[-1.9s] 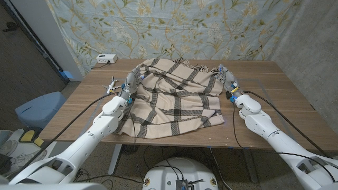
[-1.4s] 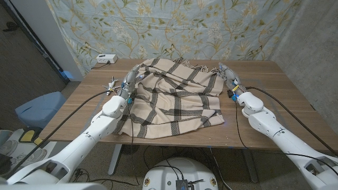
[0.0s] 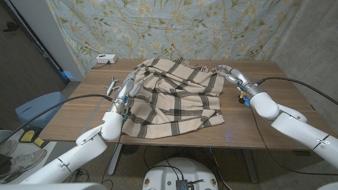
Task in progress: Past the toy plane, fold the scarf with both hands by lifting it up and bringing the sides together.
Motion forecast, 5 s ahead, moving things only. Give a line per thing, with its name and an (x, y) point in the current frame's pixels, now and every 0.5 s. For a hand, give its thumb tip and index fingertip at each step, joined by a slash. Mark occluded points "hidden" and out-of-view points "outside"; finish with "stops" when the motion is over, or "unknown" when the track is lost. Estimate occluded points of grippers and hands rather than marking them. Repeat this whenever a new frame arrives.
left robot hand: (145, 79)/(139, 69) (144, 86)/(138, 76) (142, 93)/(135, 82) (139, 99)/(133, 89) (138, 104)/(132, 93) (137, 109)/(131, 98) (136, 113)/(131, 101) (135, 114)/(131, 102) (135, 113)/(131, 102) (136, 113)/(130, 103) (140, 118)/(132, 106)
right robot hand: (217, 72)/(219, 65) (216, 78)/(218, 71) (215, 85)/(217, 77) (213, 93)/(214, 85) (211, 100)/(212, 91) (210, 106)/(209, 97) (210, 113)/(209, 102) (210, 118)/(207, 107) (209, 120)/(205, 109) (208, 122)/(204, 113) (208, 120)/(204, 113)

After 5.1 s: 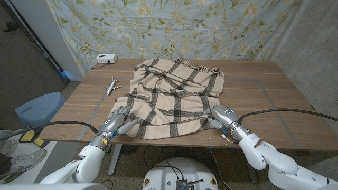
beige plaid scarf: (171, 99) (171, 99) (171, 98) (171, 97) (172, 96) (173, 92) (176, 88) (178, 85) (183, 86) (187, 88) (183, 85)
left robot hand: (141, 119)/(132, 106) (137, 128)/(133, 113) (134, 126)/(132, 115) (131, 124)/(131, 116) (128, 122)/(130, 117) (130, 114)/(131, 109) (129, 103)/(131, 97) (127, 93)/(131, 86) (126, 83)/(131, 75) (127, 72)/(132, 65) (127, 58)/(132, 53)
right robot hand: (208, 119)/(204, 113) (209, 118)/(205, 111) (210, 116)/(206, 110) (211, 115)/(207, 109) (212, 114)/(209, 108) (220, 107)/(217, 101) (231, 101)/(227, 95) (243, 96)/(236, 90) (252, 91)/(246, 84) (255, 84)/(248, 76) (246, 73)/(239, 65)

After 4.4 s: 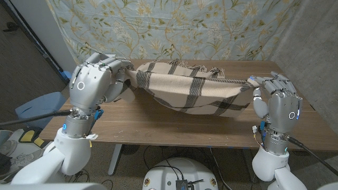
beige plaid scarf: (187, 88) (184, 85) (180, 82) (176, 79) (173, 77) (172, 74) (172, 70) (172, 68) (172, 69) (173, 71) (174, 72)
left robot hand: (127, 75)/(132, 67) (127, 61)/(132, 55) (127, 47)/(133, 44) (127, 35)/(133, 33) (128, 30)/(133, 28) (129, 29)/(133, 26) (131, 31)/(134, 26) (132, 31)/(135, 25) (134, 32)/(137, 27) (138, 35)/(140, 30) (138, 39)/(141, 33)
right robot hand: (257, 87)/(250, 78) (248, 75)/(241, 67) (239, 64)/(232, 56) (230, 53)/(223, 46) (222, 46)/(215, 40) (217, 42)/(212, 35) (214, 38)/(211, 32) (211, 37)/(209, 31) (208, 38)/(206, 32) (204, 39)/(203, 34) (202, 42)/(200, 35)

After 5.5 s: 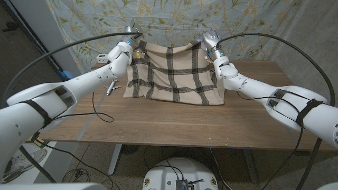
beige plaid scarf: (174, 74) (174, 83) stops
left robot hand: (140, 40)/(141, 31) (140, 38)/(136, 25) (141, 44)/(136, 30) (138, 50)/(132, 39) (140, 58)/(137, 49) (136, 65)/(133, 55) (134, 71)/(131, 61) (134, 76)/(132, 67) (136, 79)/(133, 70) stops
right robot hand: (201, 45)/(198, 36) (201, 49)/(199, 36) (200, 50)/(200, 39) (197, 52)/(200, 44) (197, 59)/(202, 50) (197, 66)/(205, 57) (199, 72)/(208, 64) (202, 77)/(210, 69) (206, 80)/(210, 73) stops

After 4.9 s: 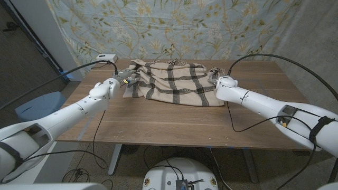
beige plaid scarf: (174, 83) (174, 83) (174, 83) (172, 84) (171, 83) (170, 82) (167, 80) (163, 79) (159, 78) (155, 77) (151, 77)
left robot hand: (138, 80)/(136, 71) (138, 79)/(136, 70) (138, 80)/(136, 70) (138, 82)/(136, 71) (139, 85)/(138, 75) stops
right robot hand: (208, 80)/(211, 74) (203, 79)/(209, 73) (202, 82)/(206, 74) (204, 83)/(205, 75) (204, 80)/(203, 73) (203, 74)/(201, 68) (197, 66)/(195, 60) (187, 59)/(185, 53) (174, 53)/(171, 47) (161, 49)/(157, 43) (148, 47)/(144, 41)

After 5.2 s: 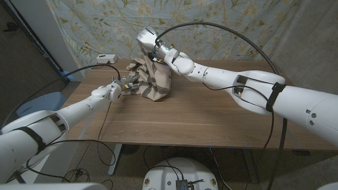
beige plaid scarf: (149, 77) (147, 77) (145, 78) (145, 79) (143, 81) stops
left robot hand: (139, 85)/(139, 77) (138, 85)/(138, 76) (138, 85)/(138, 76) (137, 85)/(136, 77) (131, 86)/(129, 77) (124, 76)/(120, 68) (117, 60)/(113, 54) (113, 54)/(110, 47) (111, 52)/(110, 45) (112, 52)/(111, 44) (114, 52)/(113, 44)
right robot hand: (142, 46)/(137, 41) (130, 47)/(125, 41) (124, 50)/(118, 43) (123, 54)/(117, 46) (120, 52)/(121, 41) (122, 45)/(126, 36) (127, 43)/(131, 34) (137, 54)/(138, 44) (139, 65)/(142, 54) (142, 67)/(147, 58) (146, 67)/(152, 61)

